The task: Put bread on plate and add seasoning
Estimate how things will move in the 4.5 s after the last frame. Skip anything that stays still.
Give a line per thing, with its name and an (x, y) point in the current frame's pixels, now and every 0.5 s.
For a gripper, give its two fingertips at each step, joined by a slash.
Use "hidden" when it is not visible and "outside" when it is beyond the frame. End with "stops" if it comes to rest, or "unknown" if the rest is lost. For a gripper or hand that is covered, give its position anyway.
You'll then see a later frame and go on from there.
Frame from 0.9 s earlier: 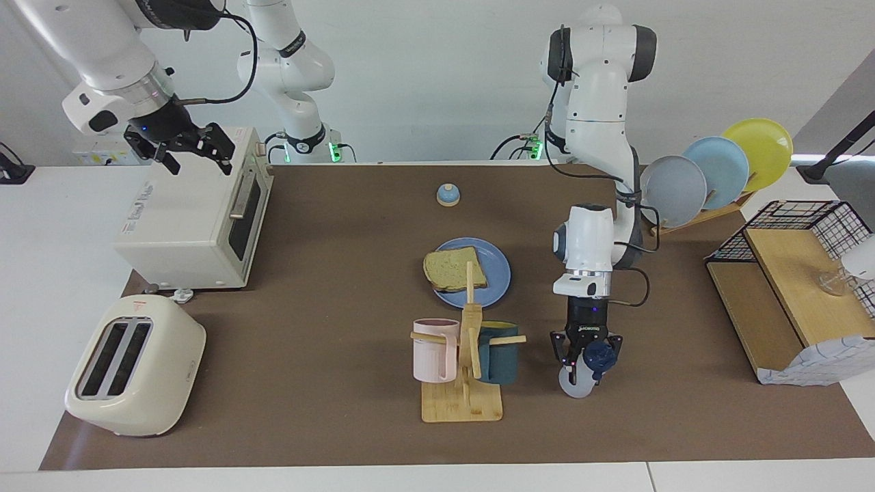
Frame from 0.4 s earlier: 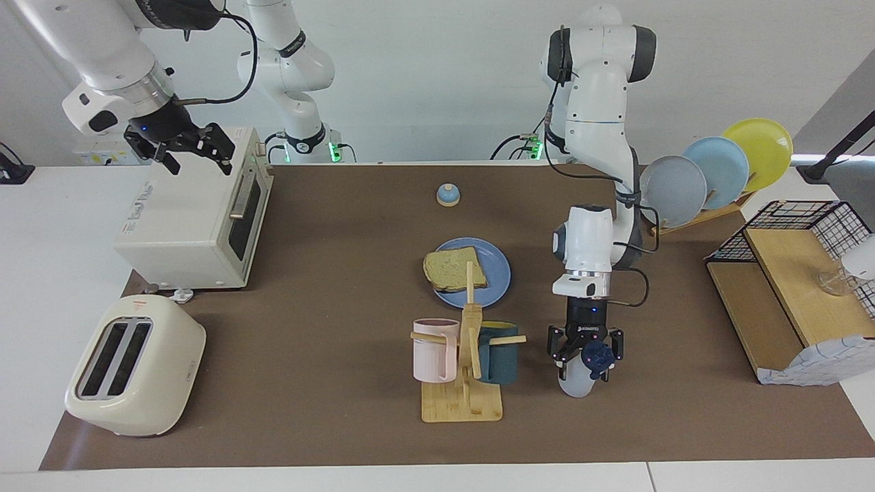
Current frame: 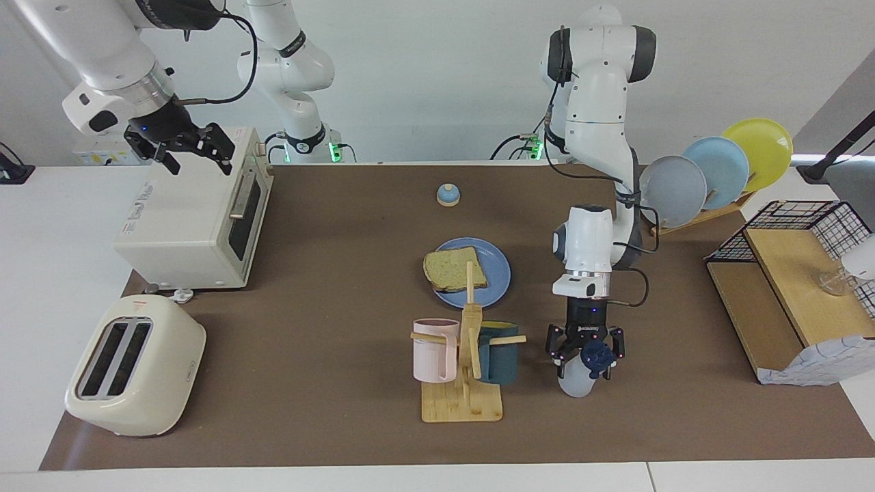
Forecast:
robot's left gripper: (565, 378)/(607, 379) (572, 368)/(613, 368) (563, 327)/(604, 329) (536, 287)/(576, 293) (546, 234)/(589, 242) (620, 196)/(667, 199) (657, 181)/(704, 183) (665, 165)/(712, 164) (669, 163)/(717, 162) (656, 170)/(703, 170)

